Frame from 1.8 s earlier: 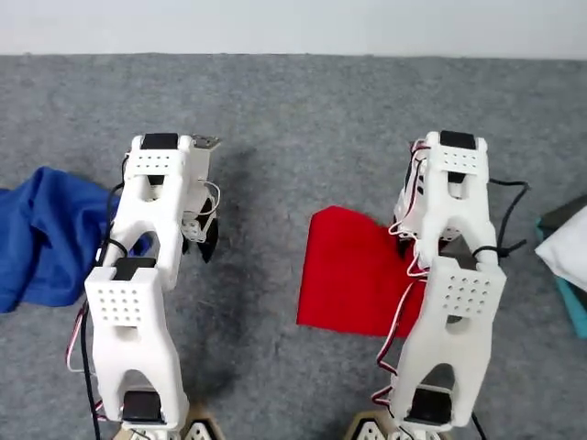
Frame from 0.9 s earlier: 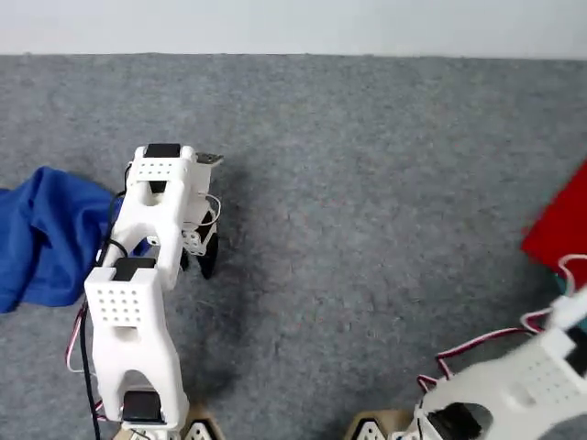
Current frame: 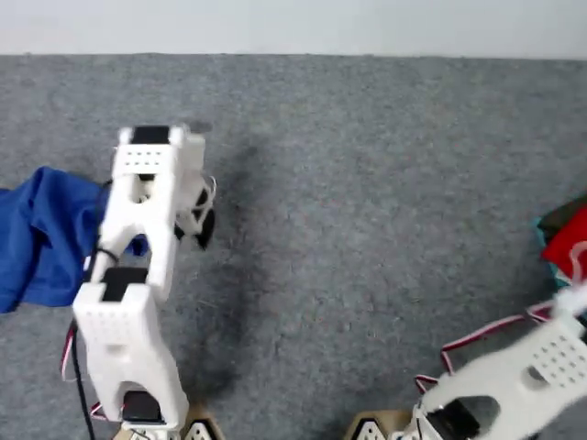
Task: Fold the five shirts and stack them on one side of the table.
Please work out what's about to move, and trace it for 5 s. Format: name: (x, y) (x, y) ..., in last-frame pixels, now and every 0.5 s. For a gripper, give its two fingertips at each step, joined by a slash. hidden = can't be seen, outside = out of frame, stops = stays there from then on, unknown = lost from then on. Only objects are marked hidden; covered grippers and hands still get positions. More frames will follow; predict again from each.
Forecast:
blue shirt: (61, 235) (61, 235) (61, 235) (151, 241) (242, 248) (271, 264) (272, 268) (270, 268) (273, 269) (275, 270) (280, 267)
left gripper: (204, 250)/(179, 240) (61, 218)/(33, 222) (48, 257)/(32, 258) (166, 266)/(154, 268) (284, 275)/(276, 277) (277, 242)/(249, 246) (199, 270)/(162, 282) (111, 315)/(69, 336) (112, 321)/(69, 342) (148, 306)/(92, 320) (203, 312)/(131, 309)
right gripper: outside (486, 200)/(527, 213) (458, 288)/(491, 295) (466, 306)/(497, 315) (474, 324)/(503, 335) (443, 316)/(477, 321) (372, 325)/(400, 320) (293, 340)/(313, 324) (278, 296)/(289, 287) (301, 265)/(308, 260) (321, 243)/(329, 238)

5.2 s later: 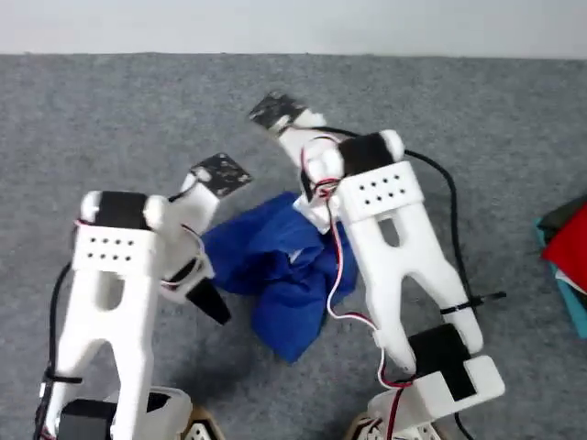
blue shirt: (283, 266) (288, 265) (292, 267) (273, 247) (237, 243) (200, 238) (163, 234) (168, 232) (191, 232) (240, 262) (266, 297)
left gripper: (227, 323)/(151, 310) (253, 308)/(183, 298) (275, 295)/(244, 291) (250, 240)/(244, 243) (185, 248)/(167, 258) (120, 256)/(90, 273) (55, 264)/(14, 289) (26, 308)/(5, 329) (23, 332)/(2, 354) (52, 326)/(11, 351) (72, 307)/(32, 335)
right gripper: (325, 231)/(334, 227) (358, 238)/(385, 229) (385, 262)/(424, 257) (343, 301)/(378, 280) (322, 296)/(355, 273) (301, 292)/(331, 267) (281, 288)/(308, 260) (251, 268)/(268, 252) (262, 254)/(271, 247) (312, 310)/(319, 304) (341, 334)/(354, 321)

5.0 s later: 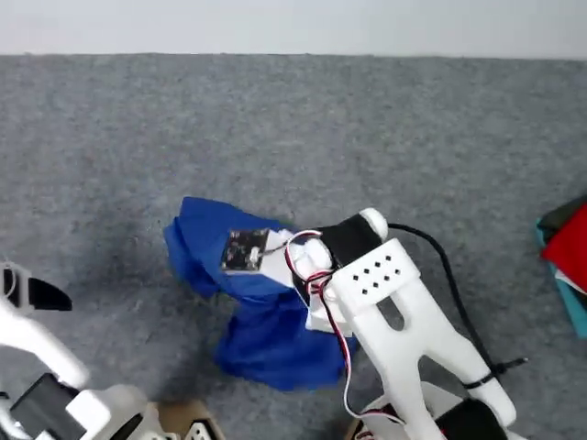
blue shirt: (266, 297) (271, 307) (273, 312) (303, 287) (396, 279) (404, 280) stops
left gripper: (72, 307)/(32, 335) (73, 306)/(32, 333) (82, 316)/(39, 341) (88, 322)/(44, 345) (94, 318)/(48, 337) (109, 309)/(55, 316) (111, 310)/(57, 317) (113, 311)/(58, 317) (126, 306)/(70, 313) (141, 299)/(85, 308) (151, 308)/(93, 313)
right gripper: (341, 334)/(354, 321) (284, 297)/(306, 274) (251, 269)/(271, 249) (318, 222)/(330, 214) (464, 235)/(473, 237) (487, 207)/(521, 218) (491, 245)/(524, 259) (495, 284)/(527, 299) (467, 273)/(504, 282) (433, 250)/(474, 250) (435, 248)/(475, 248)

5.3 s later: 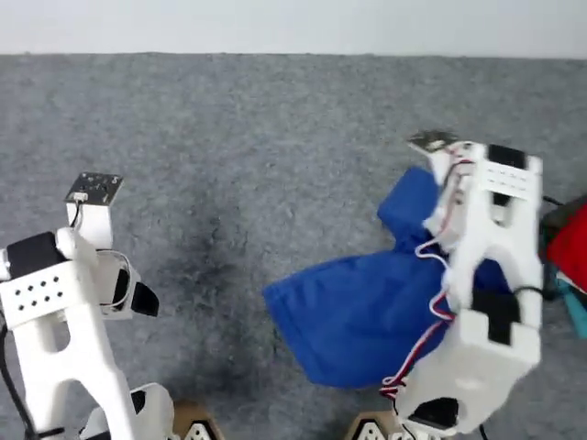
blue shirt: (404, 280) (404, 280) (404, 280) (406, 280) (422, 283) (437, 294) (447, 306) (447, 306) (447, 306) (447, 306) (417, 280)
left gripper: (157, 315)/(97, 317) (182, 305)/(121, 301) (205, 305)/(141, 297) (206, 309)/(142, 299) (206, 307)/(142, 298) (226, 307)/(163, 293) (260, 306)/(200, 284) (316, 270)/(262, 246) (397, 278)/(345, 246) (415, 301)/(385, 284) (378, 258)/(371, 255)
right gripper: (442, 249)/(481, 251) (545, 302)/(573, 325) (460, 269)/(501, 279) (451, 254)/(476, 256) (488, 249)/(500, 254) (526, 297)/(538, 307) (553, 372)/(571, 389) (539, 390)/(572, 396) (518, 359)/(570, 343) (532, 365)/(581, 352) (537, 372)/(584, 361)

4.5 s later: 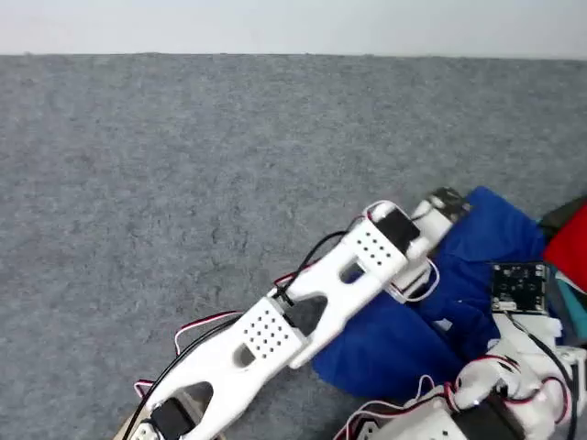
blue shirt: (447, 306) (417, 280) (308, 218) stops
left gripper: (415, 301)/(385, 284) (378, 258)/(371, 255) (264, 173)/(247, 173) (238, 167)/(182, 170) (196, 235)/(132, 234) (193, 265)/(129, 264) (181, 273)/(122, 272) (182, 280)/(127, 279) (182, 280)/(127, 279) (183, 281)/(128, 280) (184, 286)/(130, 285)
right gripper: (532, 365)/(581, 352) (537, 372)/(584, 361) (531, 369)/(578, 356) (503, 348)/(552, 325) (475, 300)/(528, 270) (398, 263)/(448, 249) (343, 249)/(388, 226) (371, 245)/(407, 236) (400, 235)/(442, 234) (401, 238)/(439, 238) (361, 258)/(380, 251)

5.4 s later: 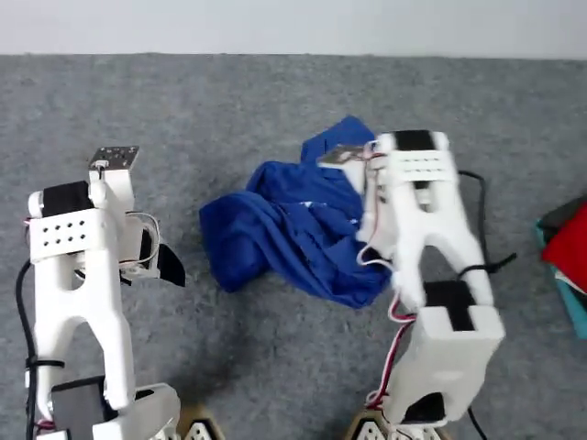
blue shirt: (314, 219) (376, 244) (383, 249) (383, 249) (383, 249) (383, 249) (383, 250) (388, 260) (395, 272) stops
left gripper: (184, 286)/(130, 285) (187, 287)/(132, 285) (226, 272)/(160, 262) (268, 244)/(214, 234) (299, 217)/(255, 207) (283, 197)/(247, 192) (279, 199)/(251, 197) (278, 221)/(251, 213) (305, 210)/(276, 206) (316, 214)/(303, 212) (306, 210)/(299, 208)
right gripper: (383, 264)/(393, 262) (503, 279)/(512, 284) (530, 286)/(556, 304) (487, 275)/(521, 288) (440, 267)/(480, 275) (394, 276)/(427, 276) (420, 289)/(435, 290) (487, 328)/(497, 333) (528, 368)/(536, 375) (526, 373)/(536, 381) (521, 365)/(532, 374)

